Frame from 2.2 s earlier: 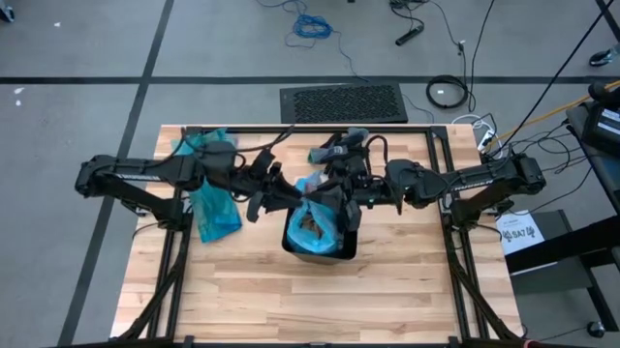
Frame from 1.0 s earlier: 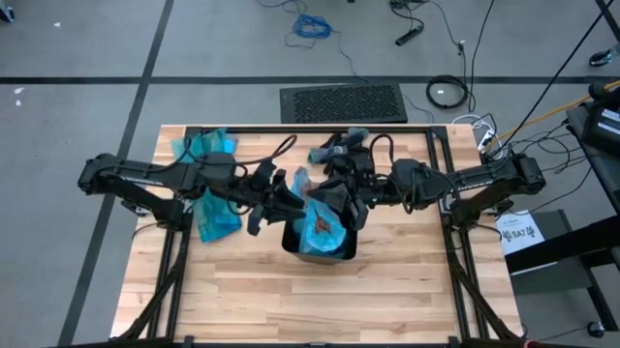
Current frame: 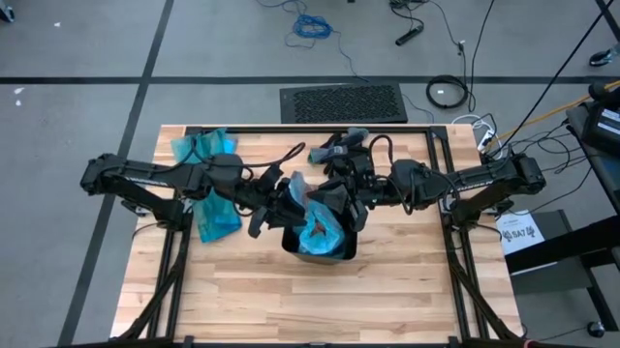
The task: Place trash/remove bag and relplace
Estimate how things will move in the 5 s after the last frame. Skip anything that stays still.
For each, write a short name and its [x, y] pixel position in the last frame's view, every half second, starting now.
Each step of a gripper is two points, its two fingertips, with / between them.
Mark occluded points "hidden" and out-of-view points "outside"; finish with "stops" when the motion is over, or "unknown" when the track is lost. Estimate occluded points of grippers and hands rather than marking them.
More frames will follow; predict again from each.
robot's left gripper: [310, 218]/[306, 225] [311, 215]/[308, 221] [313, 207]/[309, 219] [304, 208]/[300, 220] [300, 201]/[293, 215] [312, 193]/[307, 207] [318, 194]/[313, 208] [324, 203]/[319, 216] [330, 218]/[326, 231] [329, 219]/[326, 232] [324, 210]/[318, 225]
robot's right gripper: [307, 192]/[307, 192] [307, 193]/[307, 193] [307, 193]/[307, 193] [307, 192]/[307, 192] [307, 187]/[307, 187] [307, 187]/[307, 187] [308, 185]/[308, 185] [311, 178]/[311, 178] [324, 157]/[324, 157] [329, 150]/[329, 150] [329, 160]/[329, 160]

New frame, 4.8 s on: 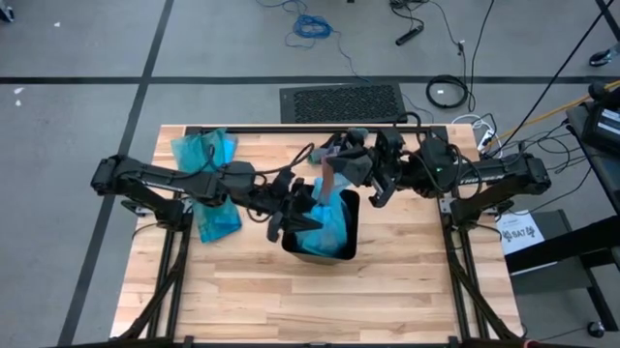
filled blue trash bag: [323, 217] [321, 218] [318, 218] [320, 216] [322, 215] [321, 212] [321, 205] [338, 188] [376, 157] [413, 143] [417, 147]
robot's left gripper: [328, 215]/[322, 229] [325, 206]/[318, 221] [325, 194]/[323, 213] [320, 193]/[322, 211] [321, 196]/[321, 214] [300, 179]/[299, 198] [277, 177]/[277, 196] [254, 168]/[253, 188] [231, 164]/[230, 183] [222, 161]/[220, 179] [222, 161]/[219, 180]
robot's right gripper: [328, 156]/[328, 156] [322, 170]/[322, 170] [319, 173]/[319, 173] [326, 172]/[326, 172] [322, 165]/[322, 165] [316, 167]/[316, 167] [324, 139]/[324, 139] [356, 98]/[356, 98] [429, 42]/[429, 42] [448, 38]/[448, 38] [454, 67]/[454, 67]

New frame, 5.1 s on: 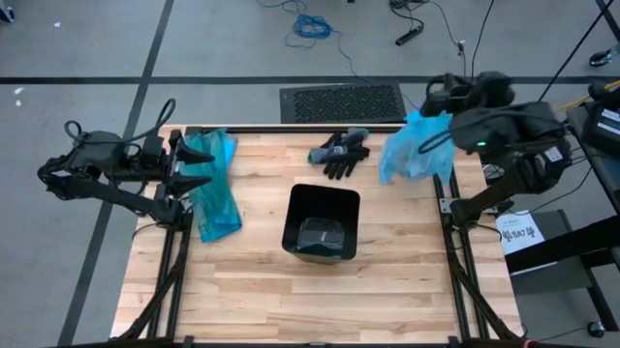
filled blue trash bag: [417, 148] [396, 173] [390, 182] [387, 185] stops
robot's left gripper: [222, 161]/[220, 180] [224, 163]/[221, 179] [226, 163]/[224, 179] [226, 162]/[225, 178] [227, 163]/[226, 179] [231, 166]/[230, 182] [231, 160]/[233, 175] [230, 163]/[233, 179] [218, 178]/[227, 190] [200, 195]/[215, 201] [207, 212]/[222, 215]
robot's right gripper: [448, 74]/[448, 74] [430, 109]/[430, 109] [423, 146]/[423, 146] [403, 172]/[403, 172] [400, 182]/[400, 182] [396, 178]/[404, 180] [406, 173]/[417, 176] [414, 192]/[425, 195] [408, 206]/[418, 208] [386, 232]/[397, 232] [381, 239]/[391, 238]

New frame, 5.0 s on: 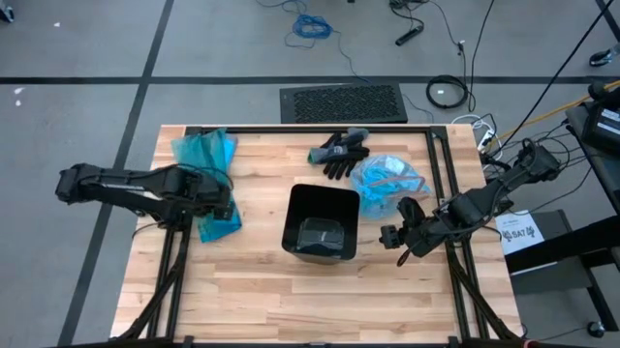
empty teal trash bag: [209, 187] [212, 187] [214, 187] [220, 187] [229, 184] [237, 182] [245, 173] [251, 161] [250, 146] [252, 137] [254, 140]
robot's left gripper: [207, 212]/[222, 215] [209, 216]/[225, 218] [224, 223]/[233, 223] [246, 219]/[246, 219] [248, 186]/[248, 186] [252, 163]/[252, 163] [255, 134]/[255, 134] [239, 105]/[239, 105] [202, 58]/[202, 58] [223, 65]/[223, 65] [243, 109]/[243, 109]
robot's right gripper: [381, 239]/[391, 238] [380, 240]/[390, 238] [377, 245]/[386, 241] [378, 248]/[387, 243] [374, 246]/[382, 241] [365, 238]/[371, 232] [348, 213]/[351, 202] [337, 212]/[342, 199] [309, 222]/[313, 208] [273, 199]/[283, 185] [260, 163]/[271, 150]

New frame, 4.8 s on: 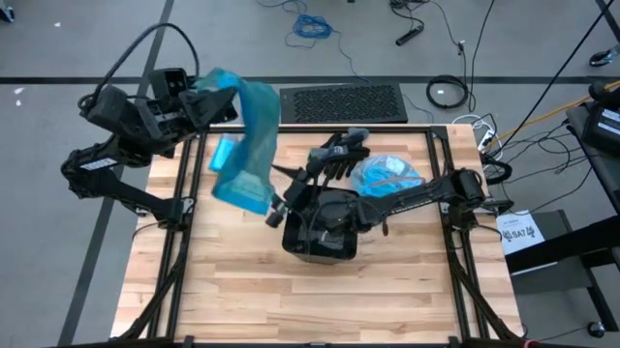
empty teal trash bag: [248, 139] [263, 141] [285, 143] [308, 136] [317, 159] [312, 194] [307, 209] [303, 223] [310, 231] stops
robot's left gripper: [235, 87]/[235, 87] [252, 138]/[252, 138] [249, 158]/[249, 158] [268, 197]/[268, 197] [263, 206]/[263, 206] [249, 244]/[249, 244] [238, 263]/[238, 263] [266, 253]/[266, 253] [282, 254]/[282, 254] [286, 231]/[286, 231] [290, 211]/[290, 211]
robot's right gripper: [261, 179]/[272, 166] [262, 145]/[274, 131] [277, 138]/[291, 124] [291, 138]/[307, 125] [302, 162]/[314, 151] [313, 185]/[314, 184] [293, 206]/[293, 206] [301, 219]/[301, 219] [313, 227]/[313, 227] [312, 227]/[312, 227] [317, 230]/[317, 230]

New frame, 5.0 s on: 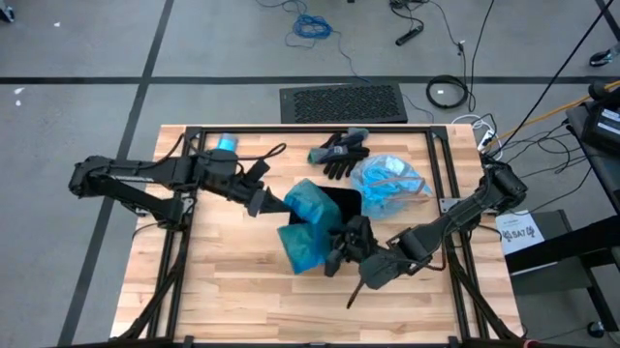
empty teal trash bag: [309, 227] [310, 231] [318, 231] [320, 233] [321, 232] [321, 238] [322, 242] [324, 242] [324, 242] [321, 238] [318, 234]
robot's left gripper: [290, 211]/[290, 211] [294, 198]/[294, 198] [295, 192]/[295, 192] [297, 198]/[297, 198] [297, 198]/[299, 202] [277, 185]/[278, 190] [276, 204]/[275, 212] [277, 208]/[277, 215] stops
robot's right gripper: [317, 230]/[317, 230] [314, 243]/[318, 236] [351, 228]/[356, 217] [355, 219]/[362, 210] [358, 220]/[364, 210] [362, 216]/[367, 207] [359, 235]/[362, 225] [359, 249]/[362, 239] [354, 244]/[356, 236] [339, 230]/[342, 223] [335, 228]/[336, 224]

